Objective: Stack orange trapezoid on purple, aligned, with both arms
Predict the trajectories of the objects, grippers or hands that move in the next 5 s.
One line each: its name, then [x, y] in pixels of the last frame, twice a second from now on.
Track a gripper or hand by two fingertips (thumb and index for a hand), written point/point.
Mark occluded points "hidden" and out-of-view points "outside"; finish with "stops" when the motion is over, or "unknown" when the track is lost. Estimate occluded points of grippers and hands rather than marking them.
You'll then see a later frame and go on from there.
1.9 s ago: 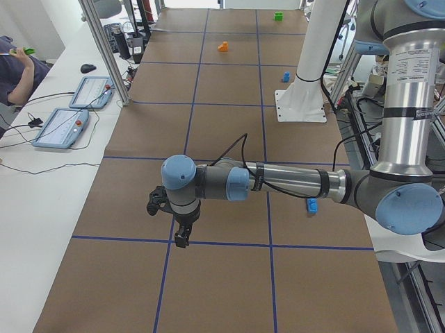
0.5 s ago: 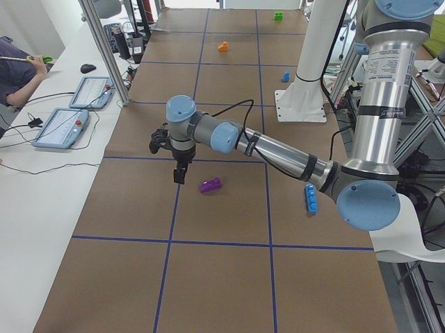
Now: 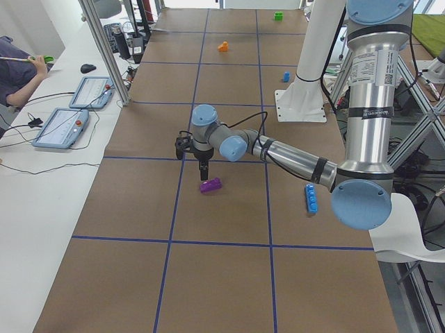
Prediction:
purple trapezoid block: [210, 185] [210, 185] [210, 185] [210, 184] [208, 169] [206, 142] [204, 109] [204, 97] [206, 99] stops
robot's left gripper: [204, 180]/[203, 162] [214, 187]/[212, 171] [213, 193]/[211, 177] [211, 192]/[209, 180] [211, 183]/[210, 177] [203, 145]/[203, 140] [204, 111]/[205, 107] [201, 99]/[203, 96] [204, 101]/[207, 98] [206, 104]/[209, 101] [205, 105]/[210, 99]

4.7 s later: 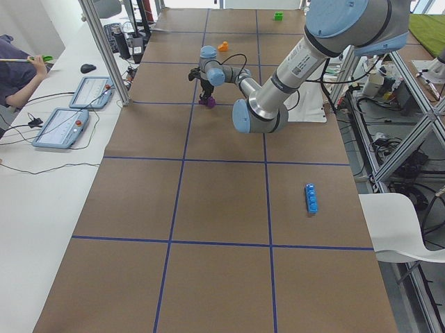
orange trapezoid block: [223, 47] [223, 47] [223, 47] hidden hidden hidden hidden hidden hidden [208, 53] hidden
robot's left gripper: [206, 104]/[209, 101] [204, 105]/[211, 96] [195, 99]/[202, 90] [191, 91]/[198, 83] [192, 96]/[200, 87] [193, 99]/[201, 91] [193, 101]/[202, 92] [194, 101]/[202, 92] [193, 101]/[201, 92] [190, 109]/[198, 100] [186, 131]/[196, 120]
robot's right gripper: [217, 5]/[218, 0] [217, 5]/[218, 0] [217, 9]/[217, 4] [221, 19]/[221, 14] [225, 40]/[225, 34] [226, 47]/[226, 41] [226, 51]/[226, 45] [226, 50]/[226, 48] [222, 48]/[223, 45] [213, 49]/[214, 47] [209, 69]/[211, 66]

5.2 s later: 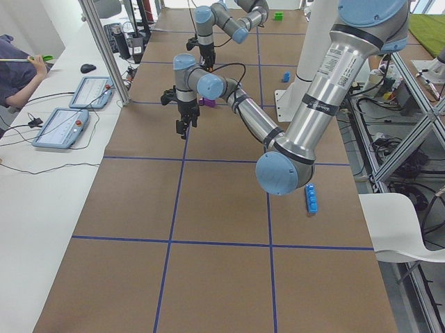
robot's left gripper: [184, 138]/[194, 127] [183, 147]/[194, 135] stops
robot's right gripper: [210, 77]/[212, 74] [211, 88]/[214, 85] [209, 94]/[213, 91] [209, 94]/[212, 91] [209, 95]/[212, 92] [209, 96]/[212, 93] [210, 96]/[213, 93] [210, 97]/[213, 94] stops

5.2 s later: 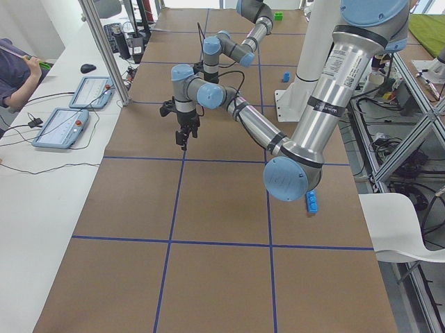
human hand: [24, 58]/[33, 58] [22, 55]/[30, 55] [21, 53]/[27, 52] [21, 52]/[27, 51] [28, 53]/[33, 51] [34, 53]/[39, 52] stops
robot's left gripper: [185, 150]/[195, 138] [185, 150]/[195, 138] [184, 149]/[194, 138] [176, 156]/[188, 143] [170, 188]/[184, 172] [170, 212]/[182, 191] [184, 237]/[193, 214] [188, 240]/[196, 216] [187, 235]/[194, 212] stops
robot's right gripper: [210, 101]/[213, 98] [208, 102]/[214, 96] [202, 94]/[210, 87] [203, 64]/[208, 58] [200, 30]/[201, 23] [210, 15]/[211, 8] [214, 11]/[215, 6] [216, 8]/[217, 3] [219, 8]/[220, 3] [220, 8]/[220, 3] [222, 5]/outside

